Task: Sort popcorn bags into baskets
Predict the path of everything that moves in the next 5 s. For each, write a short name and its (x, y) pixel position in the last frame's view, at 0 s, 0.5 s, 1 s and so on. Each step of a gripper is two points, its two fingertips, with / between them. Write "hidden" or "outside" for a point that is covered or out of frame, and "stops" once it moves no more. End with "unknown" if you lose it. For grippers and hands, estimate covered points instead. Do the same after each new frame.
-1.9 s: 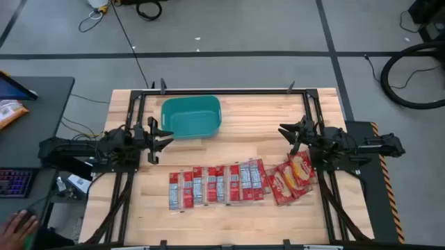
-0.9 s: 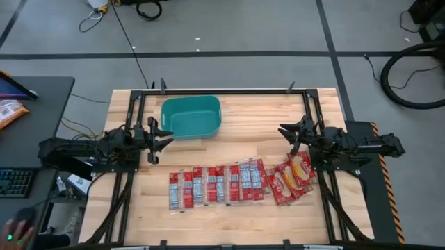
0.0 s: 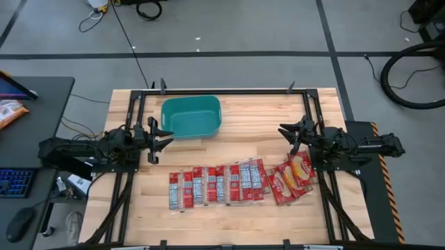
red popcorn bag: (181, 190) (181, 190) (181, 190) (181, 190) (181, 190) (181, 190) (181, 190) (176, 189) (174, 188) stops
robot's left gripper: (174, 133)/(174, 139) (174, 133)/(174, 139) (172, 134)/(172, 139) (183, 162)/(180, 167) (178, 189)/(178, 194) (175, 190)/(174, 196) (182, 186)/(185, 190) (176, 184)/(178, 189) (167, 178)/(167, 183) (179, 186)/(175, 190) (176, 184)/(173, 187)

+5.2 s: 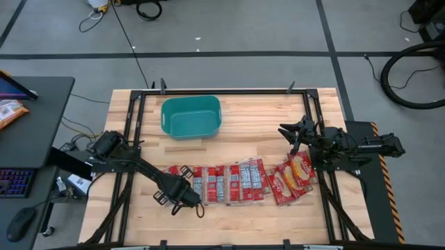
red popcorn bag: (173, 187) (172, 187) (172, 187) (171, 187) (170, 187) (170, 185) (174, 177) (184, 164) (188, 136) (188, 118) (190, 117)
robot's left gripper: (174, 185)/(174, 185) (176, 178)/(176, 178) (178, 180)/(175, 185) (164, 184)/(157, 194) (165, 186)/(160, 194) (163, 189)/(161, 192) (166, 188)/(166, 188) (175, 170)/(175, 170) (180, 137)/(180, 137) (180, 118)/(180, 118) (184, 115)/(186, 118)

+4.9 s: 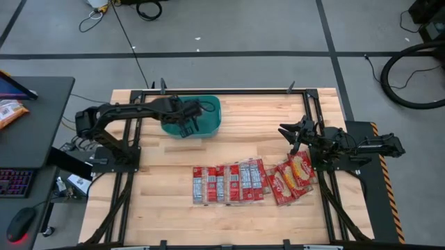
red popcorn bag: (205, 185) (205, 185) (205, 185) (205, 185) (205, 185) (205, 185) (206, 184) (199, 165) (192, 138) (189, 122) (188, 120)
red popcorn bag: (228, 184) (228, 184) (228, 184) (228, 184) (228, 184) (228, 184) (228, 184) (224, 184) (217, 185) stops
robot's left gripper: (184, 115)/(185, 117) (201, 145)/(200, 151) (209, 164)/(208, 173) (203, 185)/(198, 193) (199, 181)/(192, 186) (198, 181)/(193, 183) (195, 184)/(195, 185) (193, 168)/(193, 168) (184, 134)/(184, 134) (179, 116)/(179, 116) (185, 120)/(186, 125)

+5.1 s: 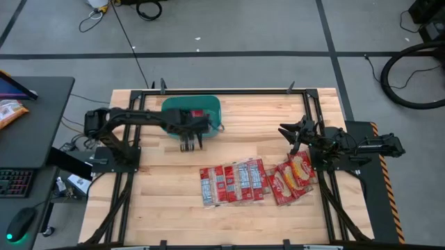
red popcorn bag: (214, 186) (214, 186) (214, 186) (215, 185) (205, 176) (200, 174) (200, 173) (201, 171) (200, 169) (196, 167) (192, 165)
robot's left gripper: (190, 129)/(191, 135) (211, 159)/(209, 165) (213, 178)/(209, 184) (210, 181)/(206, 186) (195, 175)/(196, 181) (197, 176)/(197, 184) (195, 176)/(192, 187) (193, 172)/(191, 179) (192, 174)/(192, 176) (193, 170)/(193, 170) (194, 161)/(194, 161)

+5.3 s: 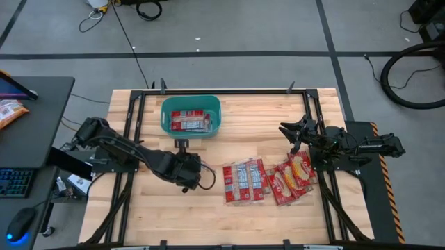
red popcorn bag: (189, 164) (190, 143) (190, 122) (190, 116) stops
robot's left gripper: (192, 157)/(192, 157) (183, 129)/(183, 129) (186, 110)/(186, 110) (180, 108)/(180, 108) (188, 123)/(189, 126) (203, 143)/(204, 148) (219, 167)/(219, 175) (232, 182)/(230, 193) (238, 195)/(238, 208) (242, 194)/(242, 207) (237, 189)/(237, 201)

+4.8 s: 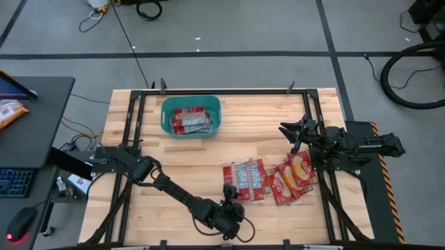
red popcorn bag: (237, 183) (231, 179) (222, 172) (207, 166) (192, 148) (188, 119) (188, 123) stops
red popcorn bag: (250, 183) (250, 183) (249, 184) (248, 184) (248, 184) (248, 184) (248, 184) (248, 184) (248, 184) (231, 177) (213, 171)
robot's left gripper: (241, 194)/(241, 207) (235, 186)/(234, 196) (227, 185)/(227, 186) (210, 170)/(210, 170) (195, 139)/(195, 139) (183, 110)/(183, 110) (199, 108)/(203, 111) (233, 125)/(236, 132) (249, 170)/(250, 178) (238, 181)/(239, 188) (211, 168)/(214, 175)

